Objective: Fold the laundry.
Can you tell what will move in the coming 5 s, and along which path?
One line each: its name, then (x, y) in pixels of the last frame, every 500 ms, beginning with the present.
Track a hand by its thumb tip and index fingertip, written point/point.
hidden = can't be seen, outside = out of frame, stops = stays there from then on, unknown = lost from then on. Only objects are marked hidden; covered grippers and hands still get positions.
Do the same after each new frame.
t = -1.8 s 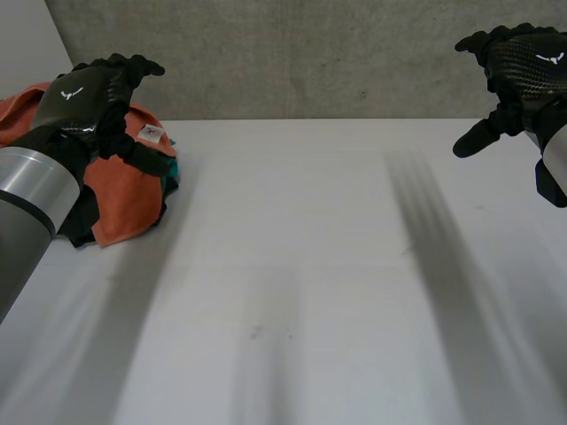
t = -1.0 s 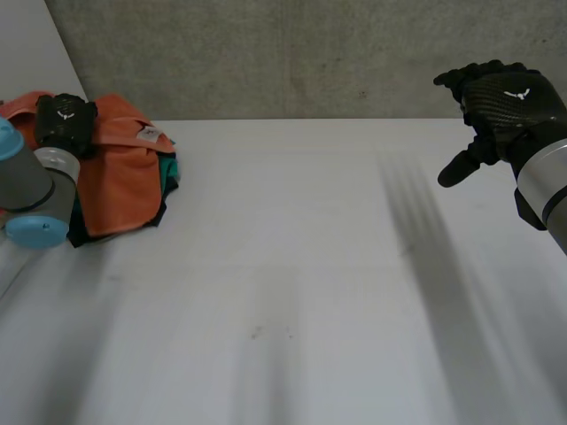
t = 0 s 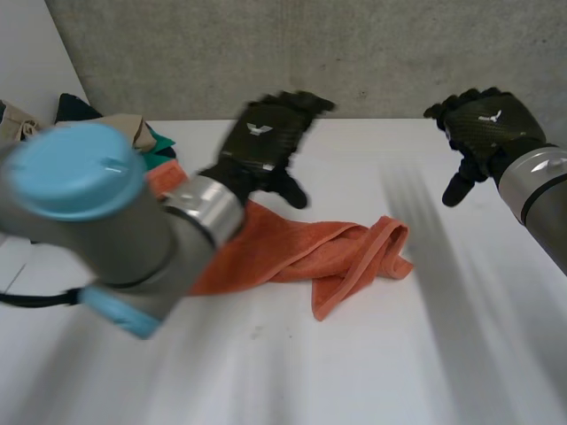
orange towel: (248, 243) (239, 242) (244, 237) (261, 239) (321, 253) (326, 101) (318, 187) (317, 222) (320, 221) (328, 218) (331, 217)
left robot hand: (302, 203)/(332, 106) (148, 251)/(173, 180) (99, 264)/(120, 216) (113, 254)/(129, 226) (136, 216)/(145, 188) (136, 80)/(139, 55) (179, 194)/(184, 170) (191, 223)/(200, 194) (188, 226)/(201, 194) (184, 229)/(197, 202) (190, 174)/(197, 150)
right robot hand: (447, 202)/(426, 114) (368, 259)/(348, 216) (361, 257)/(342, 230) (384, 248)/(366, 220) (482, 208)/(461, 188) (528, 88)/(517, 58) (471, 191)/(449, 157) (447, 232)/(424, 201) (441, 237)/(419, 209) (447, 243)/(421, 213) (459, 222)/(424, 163)

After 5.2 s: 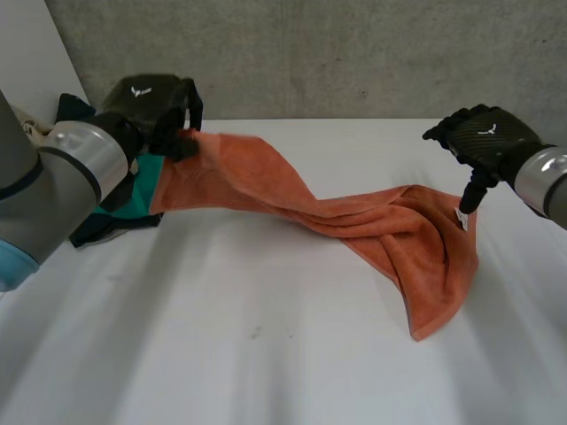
orange towel: (332, 217) (270, 159) (297, 120) (327, 228) (331, 235) (321, 218) (300, 176) (291, 129) (327, 69) (365, 105) (351, 223)
left robot hand: (192, 149)/(197, 126) (146, 2)/(168, 0) (143, 58)/(142, 30) (193, 183)/(196, 161) (192, 190)/(194, 169) (165, 168)/(165, 145) (99, 106)/(95, 77) (47, 56)/(39, 23) outside (142, 103)/(145, 76) (140, 231)/(155, 199)
right robot hand: (464, 210)/(425, 136) (384, 221)/(371, 178) (480, 39)/(478, 7) (449, 232)/(425, 195) (467, 249)/(438, 208) (460, 259)/(429, 220) outside outside outside (541, 84)/(531, 49) (542, 214)/(515, 182)

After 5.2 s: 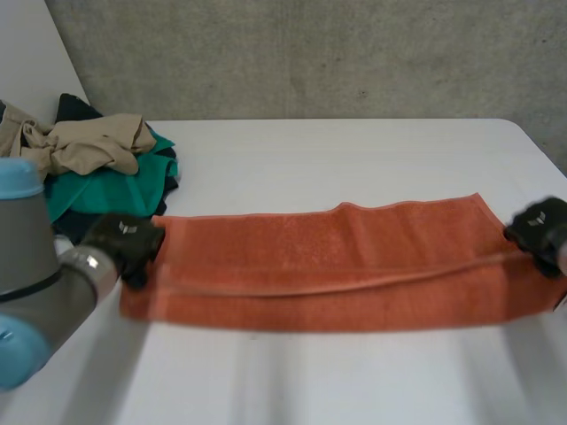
orange towel: (346, 270) (340, 261) (335, 252) (344, 246) (372, 246) (340, 248) (312, 251) (296, 254) (298, 256) (295, 259) (292, 261)
left robot hand: (140, 282)/(159, 248) (160, 265)/(180, 217) (181, 247)/(201, 186) (188, 236)/(208, 165) (175, 234)/(193, 159) (191, 229)/(213, 149) (197, 229)/(220, 145) (206, 237)/(228, 153) (275, 247)/(290, 172) (258, 256)/(285, 181) (293, 242)/(343, 160)
right robot hand: (542, 267)/(509, 235) (537, 265)/(509, 236) (533, 264)/(509, 237) (499, 241)/(475, 214) (421, 184)/(390, 157) (414, 251)/(385, 203) (361, 300)/(333, 232) (282, 305)/(251, 223) (355, 253)/(331, 180) (363, 264)/(337, 196) (336, 280)/(323, 225)

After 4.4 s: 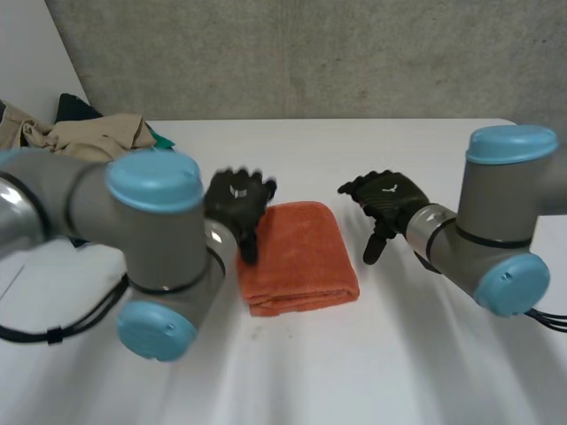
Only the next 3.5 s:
orange towel: (296, 259) (293, 260) (344, 230) (465, 182) (524, 180) stops
tan shorts: (64, 158) (64, 158) (64, 158) (64, 158) (64, 158) (68, 147) (94, 133) (289, 245)
left robot hand: (251, 259)/(273, 185) (286, 244)/(332, 164) (308, 227)/(369, 140) (314, 216)/(377, 124) (278, 181)/(324, 86) (176, 123)/(191, 45) (102, 123)/(113, 85) (275, 239)/(305, 171)
right robot hand: (369, 260)/(340, 190) (341, 277)/(326, 219) (377, 242)/(372, 199) (488, 179)/(500, 142) (520, 178)/(528, 122) (474, 198)/(447, 124) (438, 265)/(394, 195) (452, 253)/(412, 181)

